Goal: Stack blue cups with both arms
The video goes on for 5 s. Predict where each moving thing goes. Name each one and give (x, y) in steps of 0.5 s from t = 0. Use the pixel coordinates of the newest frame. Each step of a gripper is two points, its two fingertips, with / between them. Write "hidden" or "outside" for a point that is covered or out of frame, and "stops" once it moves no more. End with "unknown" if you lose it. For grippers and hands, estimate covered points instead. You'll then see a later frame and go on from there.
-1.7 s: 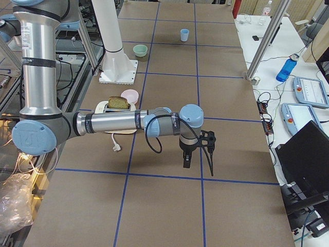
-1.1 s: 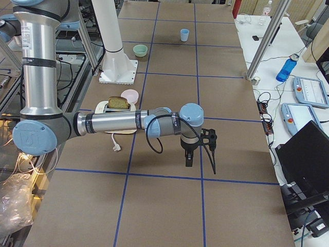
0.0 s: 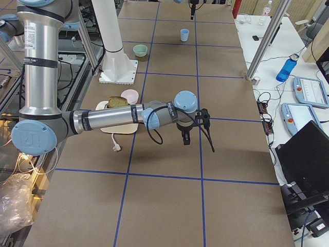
light blue cup: (185, 35) (185, 35) (185, 35) (185, 35) (185, 35) (185, 37) (186, 44) (187, 52) (184, 59) (182, 65) (181, 68)
robot's left gripper: (191, 15)/(190, 19) (188, 22)/(187, 25) (185, 26)/(184, 29) (182, 28)/(182, 31) (182, 31)/(182, 31) (184, 31)/(184, 31) (187, 39)/(187, 39) (184, 47)/(184, 47) (181, 55)/(181, 56) (179, 61)/(179, 61) (179, 63)/(179, 64)
robot's right gripper: (184, 127)/(186, 142) (174, 117)/(176, 132) (171, 115)/(173, 129) (170, 114)/(172, 128) (167, 113)/(170, 126) (166, 111)/(169, 124) (166, 109)/(169, 121) (166, 111)/(169, 122) (164, 114)/(167, 124) (165, 114)/(167, 123) (164, 116)/(166, 122)

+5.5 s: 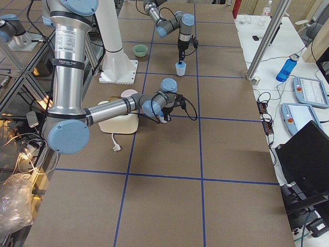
light blue cup: (164, 116) (168, 110) (172, 97) (176, 83) (179, 69) (180, 66) (180, 63) (180, 60) (181, 63) (181, 67) (181, 68)
robot's left gripper: (179, 64)/(179, 64) (179, 61)/(180, 65) (182, 54)/(182, 57) (186, 43)/(186, 47) (188, 34)/(186, 37) (189, 28)/(187, 32) (189, 26)/(187, 30) stops
robot's right gripper: (165, 119)/(165, 119) (169, 115)/(169, 116) (178, 97)/(178, 97) (180, 80)/(180, 81) (180, 71)/(180, 71) (179, 64)/(180, 64) (181, 62)/(181, 62) (181, 63)/(182, 63) (181, 63)/(181, 64) (181, 63)/(181, 64) (182, 60)/(184, 66)

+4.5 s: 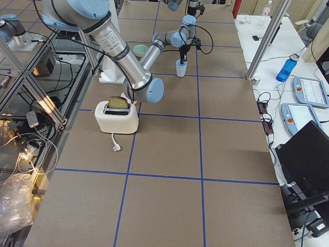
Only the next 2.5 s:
robot's left gripper: (189, 25)/(187, 29) (190, 24)/(188, 28) (194, 15)/(192, 20) (196, 6)/(194, 10) outside/(192, 4) outside/(187, 2)
robot's right gripper: (181, 63)/(181, 64) (182, 59)/(184, 66) (192, 66)/(194, 76) (209, 88)/(213, 98) (212, 121)/(213, 134) (195, 146)/(194, 162)

